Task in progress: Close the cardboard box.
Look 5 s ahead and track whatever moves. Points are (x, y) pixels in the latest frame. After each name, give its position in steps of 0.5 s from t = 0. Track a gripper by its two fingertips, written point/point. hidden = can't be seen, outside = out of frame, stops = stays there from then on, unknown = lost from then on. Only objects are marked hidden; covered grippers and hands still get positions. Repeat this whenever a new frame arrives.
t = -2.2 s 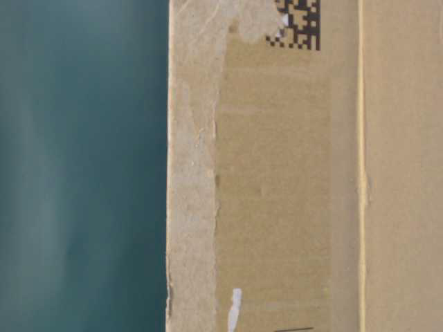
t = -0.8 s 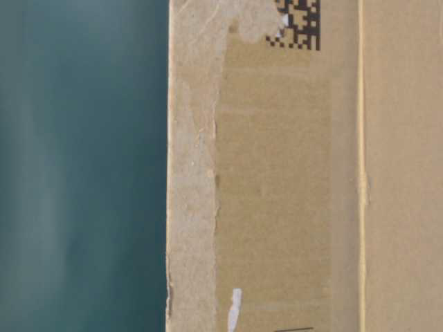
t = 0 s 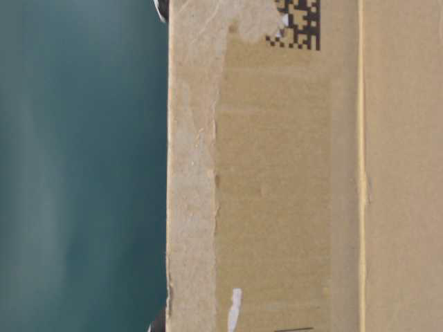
cardboard box: (306, 166) (306, 166) (306, 166) (306, 166) (306, 166) (306, 166) (306, 166) (307, 166) (310, 166) (329, 168) (354, 172)
left gripper: outside (242, 270)/(242, 270) (245, 222)/(244, 222) (257, 175)/(254, 175) (266, 156)/(261, 155) (275, 144)/(268, 143) stops
right gripper: (277, 73)/(277, 73) (270, 86)/(270, 86) (284, 100)/(284, 100) (285, 100)/(285, 100) (282, 94)/(282, 94) (277, 87)/(277, 87) outside outside outside (240, 35)/(232, 37) (295, 57)/(288, 59)

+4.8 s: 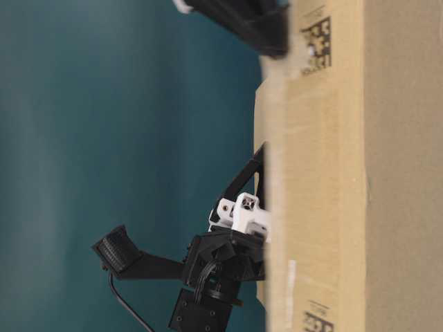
cardboard box: (353, 172) (354, 173) (343, 174) (343, 174) (343, 174) (343, 174) (329, 176) (332, 176) (351, 173) (362, 172) (362, 172)
left gripper: (275, 145)/(269, 143) (275, 145)/(269, 143) (234, 149)/(228, 147) (166, 171)/(161, 167) (215, 201)/(213, 196) (227, 204)/(225, 199) (197, 202)/(194, 197) (218, 186)/(217, 181) (266, 204)/(264, 199) (295, 217)/(293, 213) (286, 219)/(283, 215)
right gripper: (283, 55)/(276, 57) (315, 61)/(307, 64) (314, 62)/(307, 64) (313, 63)/(305, 66) (311, 64)/(303, 67) (309, 64)/(302, 67) (308, 66)/(300, 68) (308, 66)/(300, 68) (305, 68)/(298, 71) (296, 74)/(289, 77) (294, 79)/(286, 82)

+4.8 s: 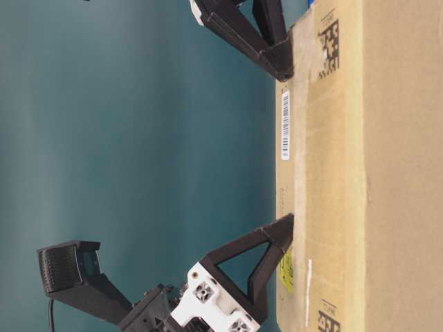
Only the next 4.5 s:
left gripper: (294, 219)/(292, 214) (273, 220)/(267, 215) (274, 277)/(268, 272) (287, 313)/(279, 308) (303, 315)/(296, 311) stops
right gripper: (289, 78)/(282, 81) (300, 80)/(293, 83) stops

